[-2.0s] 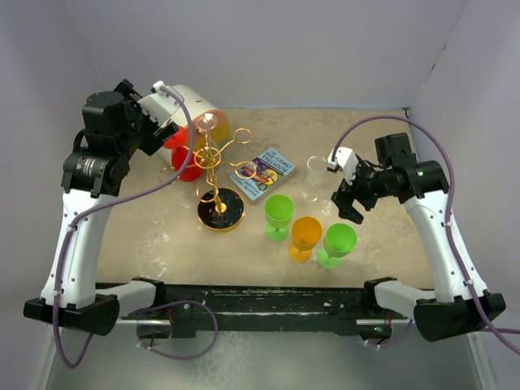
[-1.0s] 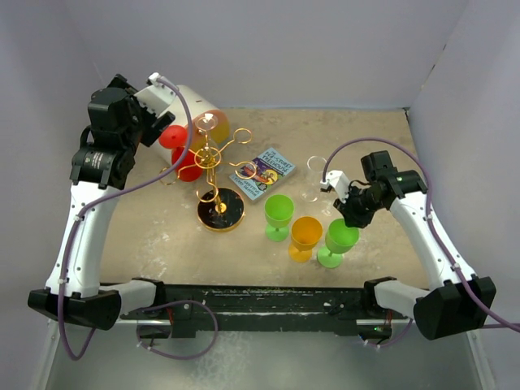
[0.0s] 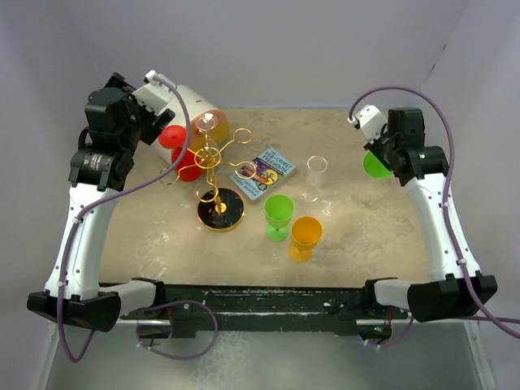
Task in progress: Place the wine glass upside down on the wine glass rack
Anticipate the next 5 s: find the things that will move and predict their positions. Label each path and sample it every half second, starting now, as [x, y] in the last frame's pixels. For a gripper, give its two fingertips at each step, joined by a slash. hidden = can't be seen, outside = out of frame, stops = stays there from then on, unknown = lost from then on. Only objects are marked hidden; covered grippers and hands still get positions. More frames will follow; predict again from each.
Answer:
green plastic wine glass: [377, 164] [379, 118] [340, 87] [306, 92] [294, 101] [286, 109] [285, 113] [283, 117] [270, 112] [256, 104] [266, 121]
robot's left gripper: [115, 94]/[149, 116] [116, 82]/[155, 103] [147, 75]/[182, 96] [192, 82]/[217, 97] [229, 96]/[245, 105] [240, 105]/[249, 108] [245, 108]/[249, 109] [248, 109]/[248, 109] [233, 102]/[233, 102] [214, 87]/[214, 87] [231, 93]/[231, 93]
robot's right gripper: [391, 153]/[392, 153] [400, 110]/[400, 110] [364, 81]/[365, 81] [332, 84]/[332, 83] [315, 91]/[316, 90] [310, 97]/[310, 97] [308, 100]/[308, 100] [306, 103]/[308, 100] [304, 123]/[318, 95] [326, 118]/[346, 88] [342, 108]/[367, 83]

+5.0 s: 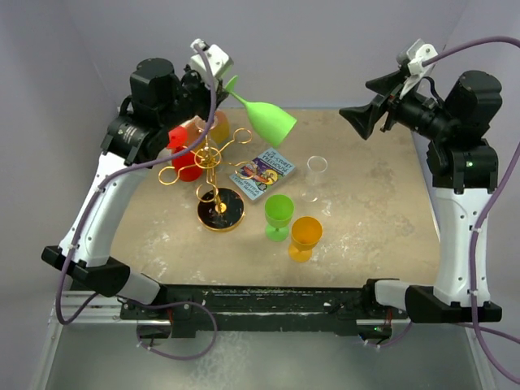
green plastic wine glass: [265, 118] [276, 152] [267, 163] [256, 167] [249, 169] [241, 168] [236, 165] [238, 153] [249, 162] stops
robot's left gripper: [228, 92]/[228, 92] [257, 117]/[257, 117] [261, 131]/[261, 131] [255, 136]/[255, 136] [249, 137]/[249, 137] [241, 137]/[241, 137] [237, 137]/[237, 137] [240, 133]/[240, 134] [241, 133]/[241, 134] [245, 121]/[247, 133] [204, 93]/[228, 124]
robot's right gripper: [341, 109]/[366, 83] [349, 106]/[376, 84] [353, 106]/[380, 87] [356, 106]/[384, 88] [358, 108]/[386, 90] [360, 108]/[388, 90] [361, 107]/[390, 89] [361, 108]/[389, 91] [360, 109]/[388, 92] [365, 108]/[396, 92] [363, 128]/[392, 113]

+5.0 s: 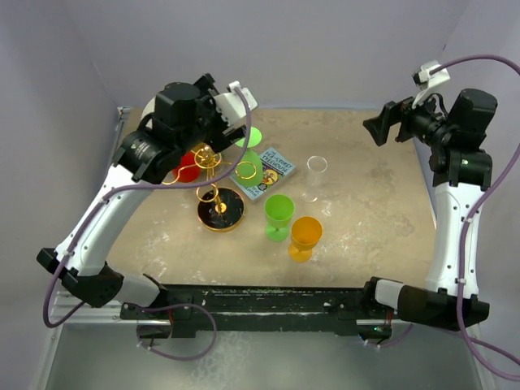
orange plastic wine glass: [305, 237] [305, 237] [305, 237] [305, 237] [315, 235] [339, 222] [365, 177] [370, 124] [339, 87] [299, 86] [284, 96]
robot's left gripper: [209, 95]/[232, 127] [170, 86]/[201, 109] [163, 91]/[195, 112] [166, 90]/[196, 112] [168, 91]/[198, 112] [171, 93]/[200, 115] [181, 97]/[208, 117] [183, 98]/[210, 119] [181, 94]/[209, 113] [215, 91]/[235, 103] [237, 90]/[249, 95]
robot's right gripper: [365, 121]/[395, 107] [319, 198]/[331, 174] [310, 226]/[314, 206] [309, 226]/[312, 214] [318, 217]/[319, 216] [346, 208]/[346, 207] [384, 161]/[384, 161] [396, 111]/[396, 111] [368, 79]/[368, 79] [320, 79]/[320, 79] [313, 85]/[313, 85]

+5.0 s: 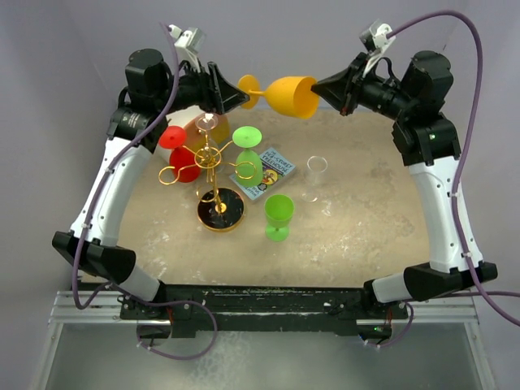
orange plastic wine glass: [284, 96] [284, 97] [280, 101] [271, 99] [240, 123] [191, 168] [147, 201] [128, 198] [139, 183] [154, 176] [162, 176]
robot's left gripper: [236, 91]/[248, 95] [243, 92]/[248, 93] [244, 91]/[244, 91] [240, 89]/[240, 89] [205, 77]/[205, 77] [157, 134]/[157, 134] [116, 168]/[116, 168] [103, 166]/[103, 166] [124, 150]/[124, 150] [148, 145]/[148, 145] [161, 146]/[161, 146]
robot's right gripper: [313, 85]/[313, 85] [313, 87]/[313, 86] [309, 93]/[310, 91] [303, 105]/[313, 90] [319, 107]/[339, 80] [326, 111]/[348, 85] [331, 121]/[354, 94] [333, 126]/[357, 97] [330, 128]/[353, 101] [329, 130]/[351, 103] [328, 133]/[350, 106]

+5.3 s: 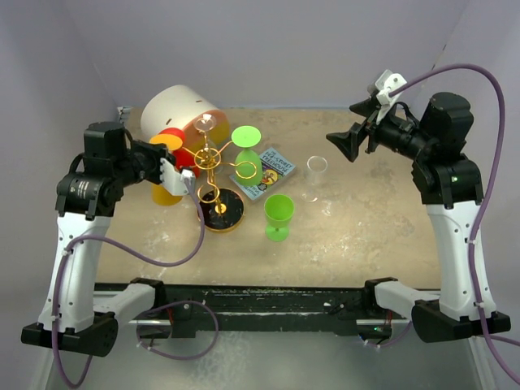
orange plastic wine glass: [167, 176] [174, 180] [178, 187] [173, 191] [167, 196] [164, 200] [166, 204] [173, 196] [179, 187] stops
robot's left gripper: [167, 147]/[167, 147] [177, 151]/[177, 151] [182, 159]/[182, 159] [178, 161]/[178, 161] [171, 165]/[171, 165] [169, 169]/[169, 169] [168, 175]/[167, 176] [166, 176]/[165, 182] [161, 177]/[159, 187] [156, 180]/[153, 193] [158, 162]/[165, 198]
robot's right gripper: [328, 134]/[350, 107] [327, 136]/[349, 110] [327, 136]/[349, 110] [327, 137]/[349, 110] [327, 138]/[348, 111] [326, 140]/[347, 113] [326, 140]/[347, 113] [325, 142]/[347, 115] [325, 144]/[346, 117] [325, 147]/[345, 120] [306, 182]/[316, 155]

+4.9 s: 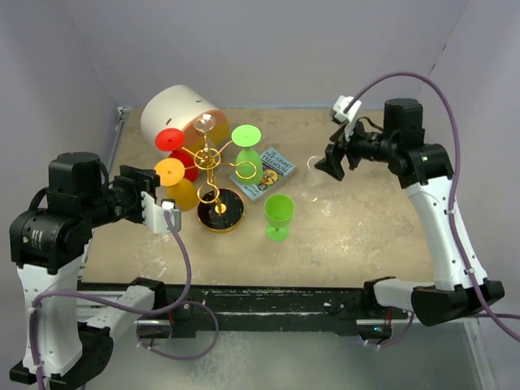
green plastic wine glass: [279, 216] [279, 216] [279, 216] [280, 215] [302, 206] [321, 171] [329, 119] [311, 97] [296, 100] stops
robot's left gripper: [158, 172]/[159, 196] [138, 122]/[168, 157] [114, 105]/[153, 127] [117, 104]/[155, 122] [132, 101]/[166, 118] [154, 92]/[183, 110] [191, 92]/[214, 106] [228, 94]/[246, 103] [245, 102]/[256, 105] [251, 104]/[257, 106] [255, 108]/[259, 109]
robot's right gripper: [314, 166]/[328, 140] [295, 199]/[305, 177] [283, 204]/[294, 188] [286, 200]/[287, 199] [304, 194]/[304, 194] [352, 154]/[352, 154] [353, 103]/[354, 103] [338, 80]/[338, 80] [321, 83]/[321, 83] [315, 83]/[316, 83] [315, 83]/[315, 83]

